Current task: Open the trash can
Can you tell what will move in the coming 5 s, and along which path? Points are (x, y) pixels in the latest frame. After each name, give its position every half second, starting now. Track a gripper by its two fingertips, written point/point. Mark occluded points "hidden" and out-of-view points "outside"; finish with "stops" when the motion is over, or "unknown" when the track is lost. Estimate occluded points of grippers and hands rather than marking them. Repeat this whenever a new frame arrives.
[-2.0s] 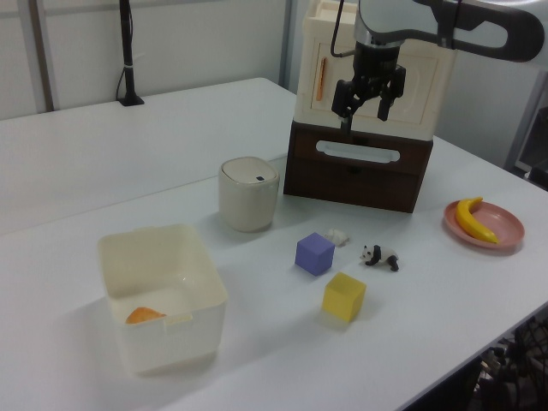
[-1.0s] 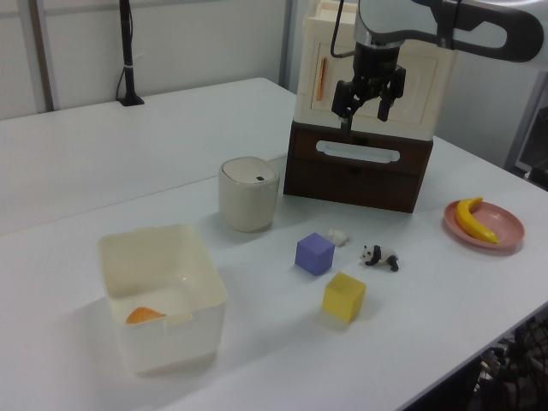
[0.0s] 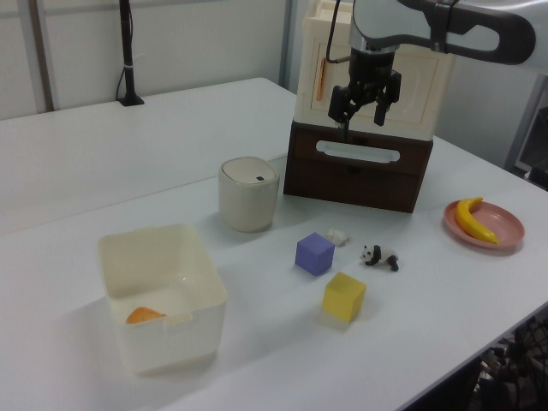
gripper: (377, 124)/(343, 136) (377, 123)/(343, 135) (376, 121)/(343, 134) (377, 121)/(344, 133) (376, 121)/(344, 133) (363, 131)/(355, 134) (360, 132)/(359, 132) (336, 126)/(336, 126) (305, 131)/(305, 131) (291, 148)/(291, 148) (282, 157)/(282, 157)

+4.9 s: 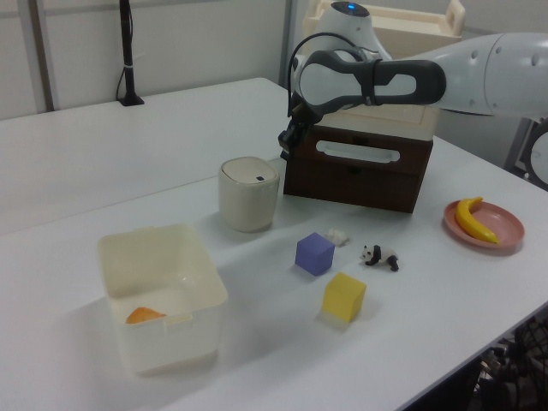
small cream trash can: (248, 193) (248, 193) (248, 193) (248, 193) (248, 193) (248, 193) (248, 193) (247, 193) (246, 185) (246, 180) (246, 180)
gripper: (285, 157)/(285, 157) (267, 159)/(267, 159) (265, 161)/(264, 161) (260, 173)/(260, 173) (261, 176)/(261, 176) (262, 176)/(262, 177) (262, 176)/(262, 177) (255, 162)/(255, 162) (266, 135)/(257, 140) (303, 95)/(282, 106) (358, 116)/(332, 125)

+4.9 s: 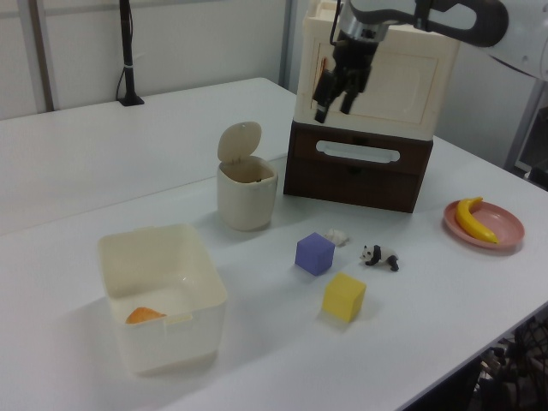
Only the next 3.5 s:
gripper: (347, 114)/(323, 122) (383, 118)/(353, 128) (381, 115)/(347, 125) (382, 117)/(348, 127) (381, 117)/(345, 128) (389, 115)/(353, 125) stops

